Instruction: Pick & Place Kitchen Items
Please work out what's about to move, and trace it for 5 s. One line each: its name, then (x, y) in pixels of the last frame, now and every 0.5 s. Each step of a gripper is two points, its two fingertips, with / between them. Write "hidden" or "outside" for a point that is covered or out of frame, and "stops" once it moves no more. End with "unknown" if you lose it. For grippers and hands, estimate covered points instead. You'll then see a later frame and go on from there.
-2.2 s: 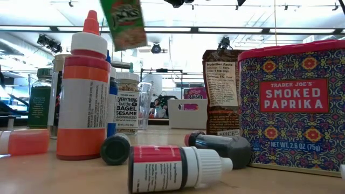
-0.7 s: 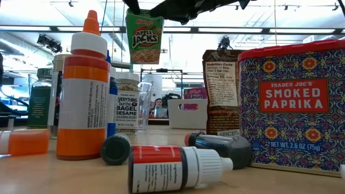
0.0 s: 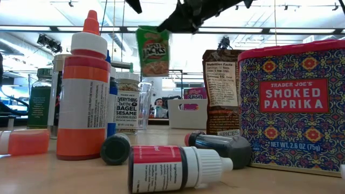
green Apple Jacks cereal pouch: (154, 51) (188, 47) (192, 70) (195, 91) (196, 99) (196, 106) stops
robot's left gripper: (138, 12)/(138, 11) outside outside outside outside outside (121, 11)/(120, 9) (130, 32)/(129, 30) (131, 30)/(129, 28) stops
robot's right gripper: (160, 31)/(161, 31) (192, 30)/(192, 31) (198, 59)/(198, 60) (198, 73)/(198, 74) (201, 77)/(203, 80) (193, 56)/(195, 61) (195, 42)/(193, 49) (209, 31)/(202, 40) (210, 58)/(203, 65) (210, 41)/(199, 52) (200, 40)/(192, 50)

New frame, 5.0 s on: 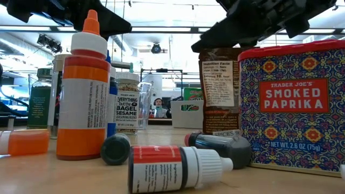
brown spice packet: (222, 95) (203, 68) (183, 42) (164, 15) hidden hidden (136, 103) stops
robot's left gripper: (131, 29)/(130, 27) (131, 29)/(130, 26) (131, 29)/(130, 26) (137, 7)/(136, 5) (112, 5)/(114, 5) (112, 7)/(113, 8) (112, 7)/(113, 8) (111, 11)/(113, 11) (116, 6)/outside (86, 48)/(74, 34) (66, 80)/(55, 71)
robot's right gripper: (200, 40)/(192, 50) (216, 58)/(206, 68) (205, 75)/(203, 77) (171, 1)/(171, 1) (137, 26)/(137, 26) (135, 71)/(135, 71) (139, 80)/(140, 80) (136, 79)/(143, 79) (138, 49)/(145, 52) (144, 46)/(149, 50) (140, 48)/(145, 53)

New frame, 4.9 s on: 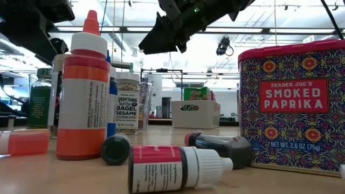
green-lidded spice jar: (43, 100) (36, 100) (46, 81) (68, 63) (54, 103) (53, 105) stops
clear plastic bin: (89, 102) (82, 102) (79, 102) (79, 102) (78, 102) (75, 102) stops
robot's left gripper: (70, 74)/(58, 65) (56, 91)/(41, 85) (71, 70)/(63, 62) (82, 53)/(82, 50) (61, 90)/(68, 91) (59, 93)/(68, 96) (69, 81)/(79, 85) (107, 61)/(112, 54) (108, 66)/(100, 56) (112, 66)/(100, 52) (99, 69)/(80, 51)
robot's right gripper: (140, 48)/(145, 52) (140, 47)/(144, 52) (140, 47)/(144, 52) (140, 47)/(145, 52) (140, 47)/(144, 51) (138, 44)/(142, 48) (138, 43)/(142, 48) (140, 48)/(144, 52) (148, 60)/(151, 62) stops

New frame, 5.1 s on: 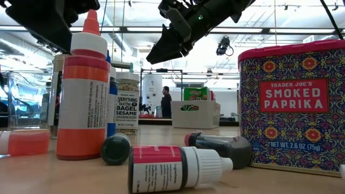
silver-lidded spice jar: (63, 97) (66, 96) (73, 79) (80, 47) hidden hidden hidden hidden hidden hidden hidden
robot's left gripper: (97, 73)/(78, 56) (91, 83)/(71, 73) (94, 72)/(82, 62) (95, 29)/(89, 19) (78, 76)/(84, 76) (78, 88)/(86, 92) (78, 88)/(87, 93) (77, 82)/(84, 87) (87, 69)/(97, 68) (110, 60)/(116, 52) (118, 49)/(121, 37)
robot's right gripper: (148, 60)/(151, 62) (148, 60)/(151, 62) (148, 59)/(151, 62) (146, 58)/(150, 60) (145, 55)/(148, 58) (140, 47)/(143, 49) (140, 48)/(143, 50) (140, 48)/(143, 50) (138, 44)/(141, 48) (138, 40)/(139, 46) (145, 52)/(146, 57)

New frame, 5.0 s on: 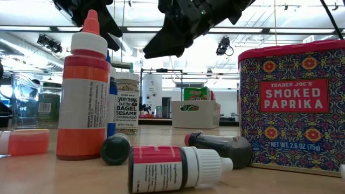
white-lidded bagel seasoning jar: (126, 103) (126, 103) (128, 104) (134, 104) (140, 105) (143, 105) (143, 105) (143, 105) (146, 105) (149, 105) (150, 105)
robot's left gripper: (118, 49)/(121, 37) (131, 67)/(129, 57) (127, 82)/(125, 79) (127, 81)/(127, 79) (129, 72)/(129, 70) (131, 65)/(131, 63) (142, 60)/(141, 56) (148, 80)/(148, 77) (148, 99)/(147, 96) stops
robot's right gripper: (145, 52)/(146, 57) (164, 72)/(163, 76) (174, 80)/(172, 84) (173, 79)/(171, 83) (173, 79)/(171, 83) (170, 77)/(169, 81) (170, 77)/(169, 81) (171, 78)/(169, 81) (168, 75)/(167, 79) (187, 88)/(184, 91) (222, 100)/(217, 102)

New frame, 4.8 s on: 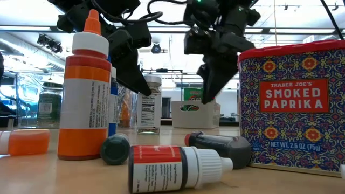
white-lidded bagel seasoning jar: (149, 105) (150, 105) (152, 88) (154, 64) hidden (45, 98) (45, 103) stops
robot's left gripper: (148, 97)/(149, 95) (149, 97)/(149, 94) (153, 92)/(154, 88) (130, 36)/(130, 25) (62, 64)/(63, 59) (50, 94)/(51, 92) (50, 93)/(49, 91) (74, 65)/(76, 59) (108, 26)/(106, 12) (110, 33)/(108, 22) (126, 36)/(124, 25)
robot's right gripper: (210, 102)/(206, 104) (210, 75)/(207, 79) (208, 65)/(204, 71) (208, 66)/(204, 71) (206, 64)/(203, 70) (206, 63)/(203, 69) (206, 63)/(202, 69) (195, 54)/(194, 60) (196, 45)/(192, 51) outside outside

